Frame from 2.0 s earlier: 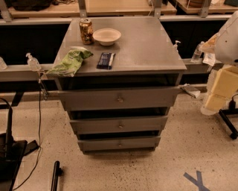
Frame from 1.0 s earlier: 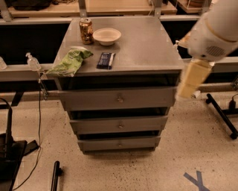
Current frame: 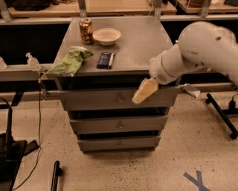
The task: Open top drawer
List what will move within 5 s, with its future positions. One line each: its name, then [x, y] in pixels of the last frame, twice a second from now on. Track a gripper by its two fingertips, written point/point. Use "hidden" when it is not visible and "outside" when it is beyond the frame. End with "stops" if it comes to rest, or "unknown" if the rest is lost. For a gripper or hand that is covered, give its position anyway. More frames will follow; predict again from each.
robot gripper with yellow fingers: [150, 61]/[135, 101] [148, 67]/[132, 108] [144, 70]/[134, 113] [139, 76]/[138, 120] [138, 82]/[142, 125] [140, 82]/[145, 123] [141, 81]/[144, 120] [141, 80]/[143, 114] [141, 79]/[142, 109] [144, 83]/[143, 110] [144, 86]/[144, 113]

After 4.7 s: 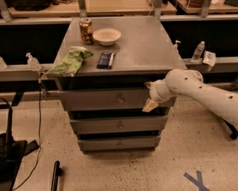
gray drawer with knob: [119, 93] [119, 93] [119, 93] [119, 93] [119, 93] [119, 93] [119, 93] [119, 94] [119, 95] [120, 98] [120, 100]
robot gripper with yellow fingers: [145, 84]/[144, 111] [144, 87]/[144, 114] [141, 91]/[143, 118] [138, 92]/[141, 120] [136, 88]/[138, 115] [136, 82]/[137, 109] [137, 82]/[137, 108] [139, 85]/[138, 111] [139, 88]/[140, 116] [140, 93]/[142, 121] [142, 97]/[144, 125]

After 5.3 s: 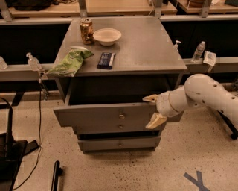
gray drawer with knob: [120, 101] [120, 101] [120, 101] [120, 101] [120, 101] [120, 101] [120, 104] [120, 106] [120, 108] stops
robot gripper with yellow fingers: [143, 99]/[147, 127] [144, 96]/[147, 125] [140, 93]/[142, 109] [138, 93]/[139, 96] [137, 95]/[138, 97] [137, 98]/[138, 100] [137, 101]/[138, 104] [139, 106]/[140, 108] [141, 109]/[142, 112] [141, 110]/[142, 113] [136, 107]/[138, 110]

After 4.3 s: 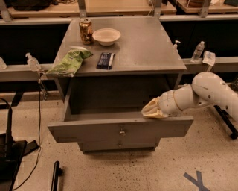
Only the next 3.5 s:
robot gripper with yellow fingers: [142, 111]/[143, 114] [138, 108]/[139, 111] [134, 105]/[135, 108] [131, 105]/[132, 108] [131, 111]/[132, 113] [134, 117]/[135, 120] [137, 119]/[139, 122] [138, 110]/[140, 113]

